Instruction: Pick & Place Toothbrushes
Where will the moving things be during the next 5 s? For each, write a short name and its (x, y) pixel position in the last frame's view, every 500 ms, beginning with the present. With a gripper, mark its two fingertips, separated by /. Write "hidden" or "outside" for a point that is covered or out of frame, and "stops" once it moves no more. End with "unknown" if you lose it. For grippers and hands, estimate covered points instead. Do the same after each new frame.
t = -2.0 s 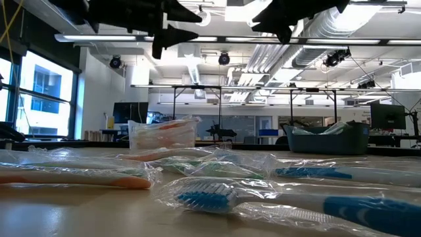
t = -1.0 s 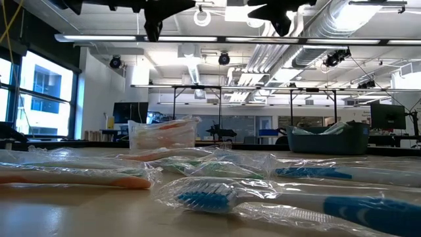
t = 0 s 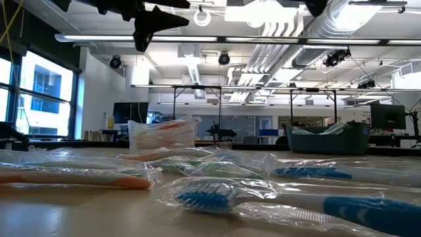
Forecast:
orange wrapped toothbrush: (134, 157) (134, 157) (134, 157) (134, 157) (134, 157) (134, 157) (134, 157) (134, 157) (134, 157) (143, 158) (141, 158)
robot's left gripper: (189, 21)/(191, 6) (191, 35)/(194, 22) (172, 61)/(177, 52) (168, 62)/(173, 52) (151, 61)/(154, 49) (142, 59)/(146, 46) (127, 83)/(129, 74) (124, 120)/(126, 116) (123, 157)/(126, 156) (133, 172)/(136, 172) (128, 173)/(131, 173)
robot's right gripper: outside (315, 1)/(311, 12) (315, 13)/(312, 25) (315, 13)/(312, 24) (314, 14)/(311, 25) (314, 13)/(311, 24) (311, 20)/(310, 29) (311, 22)/(310, 30) (312, 27)/(310, 35) stops

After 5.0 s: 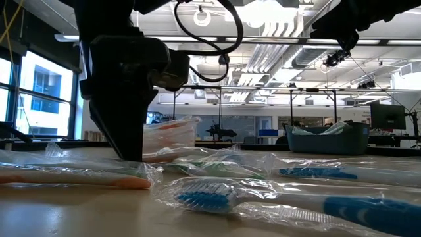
orange wrapped toothbrush: (141, 158) (128, 146) (172, 86) (183, 91) (172, 112) (168, 122) stops
robot's left gripper: (128, 173)/(131, 173) (127, 154)/(128, 154) (165, 89)/(165, 89) (178, 91)/(178, 91) (170, 116)/(170, 116) (164, 120)/(165, 120) (163, 120)/(166, 121) (163, 116)/(167, 117) (166, 100)/(171, 100) (168, 99)/(173, 99) (173, 96)/(178, 96)
robot's right gripper: (312, 28)/(310, 36) (312, 28)/(310, 36) (312, 28)/(310, 35) (305, 15)/(304, 22) (303, 15)/(305, 20) stops

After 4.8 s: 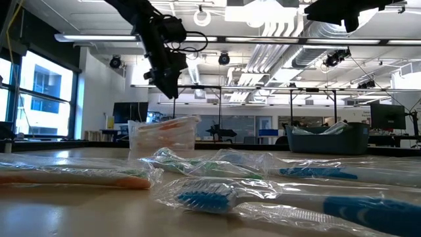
robot's left gripper: (171, 98)/(176, 97) (173, 96)/(178, 96) (173, 96)/(178, 96) (173, 97)/(179, 96) (187, 84)/(192, 82) (192, 65)/(197, 62) (174, 38)/(177, 33) (168, 21)/(170, 11) (168, 23)/(170, 11) (167, 24)/(170, 12) (170, 17)/(172, 4)
robot's right gripper: (303, 13)/(306, 18) (303, 13)/(306, 18) (303, 13)/(306, 18) (303, 13)/(306, 18) (303, 13)/(306, 18) (303, 13)/(306, 18) (302, 14)/(305, 19) (302, 4)/(301, 11) (299, 8)/(298, 15) (293, 16)/(292, 24) (292, 17)/(291, 25)

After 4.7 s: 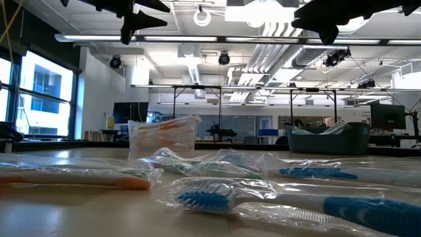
green wrapped toothbrush: (176, 163) (176, 163) (176, 163) (176, 163) (176, 163) (176, 163) (176, 163) (176, 163) (175, 164) (173, 164) (162, 161)
blue wrapped toothbrush: (330, 172) (330, 172) (330, 172) (330, 172) (330, 172) (330, 172) (330, 172) (330, 172) (330, 172) (331, 172) (343, 171)
robot's left gripper: (167, 23)/(170, 11) (171, 15)/(173, 0) (169, 19)/(172, 4) (178, 36)/(181, 23) (192, 57)/(193, 48) (169, 104)/(161, 101) (173, 122)/(160, 121) (170, 138)/(156, 139) (163, 161)/(150, 164) (157, 168)/(145, 170) (136, 170)/(135, 170)
robot's right gripper: (293, 16)/(291, 25) (292, 17)/(291, 25) (292, 14)/(290, 22) (292, 14)/(290, 23) (291, 19)/(290, 27) (290, 28)/(289, 36) (287, 40)/(287, 46) stops

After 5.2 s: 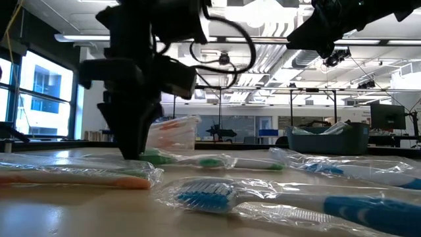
green wrapped toothbrush: (156, 159) (145, 156) (199, 121) (264, 45) (280, 13) (278, 13) (278, 14) (278, 14) (279, 13) (285, 36) (300, 75)
green wrapped toothbrush: (212, 161) (196, 155) stops
robot's left gripper: (138, 168)/(135, 168) (126, 165)/(125, 165) (190, 129)/(191, 128) (260, 52)/(261, 51) (279, 14)/(280, 12) (280, 14)/(281, 12) (279, 17)/(280, 16) (279, 17)/(280, 16) (276, 25)/(281, 14) (269, 33)/(276, 18) (254, 29)/(260, 15)
robot's right gripper: (286, 41)/(286, 47) (286, 41)/(286, 47) (300, 7)/(297, 18) outside/(310, 3) (290, 7)/(291, 16) outside/(277, 7) (273, 6)/(274, 8) (273, 5)/(273, 6) (274, 4)/(274, 5) (277, 36)/(277, 36) (296, 80)/(296, 80)

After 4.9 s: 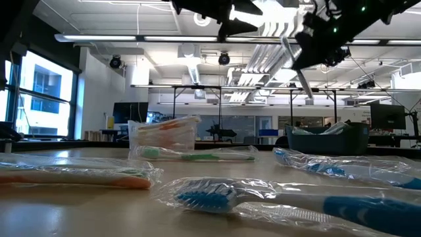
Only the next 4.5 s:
green wrapped toothbrush: (297, 67) (313, 105) (326, 127) (324, 130) stops
robot's left gripper: (256, 29)/(262, 15) (254, 29)/(259, 15) (252, 32)/(258, 18) (252, 32)/(258, 18) (251, 35)/(256, 21) (250, 39)/(256, 31) (223, 53)/(223, 52) (194, 80)/(194, 80) (163, 118)/(163, 118) (176, 114)/(180, 110)
robot's right gripper: (292, 70)/(292, 70) (310, 107)/(310, 107) (328, 123)/(329, 122) (327, 125)/(335, 120) (289, 81)/(295, 83) (283, 55)/(286, 59) (289, 32)/(289, 33) stops

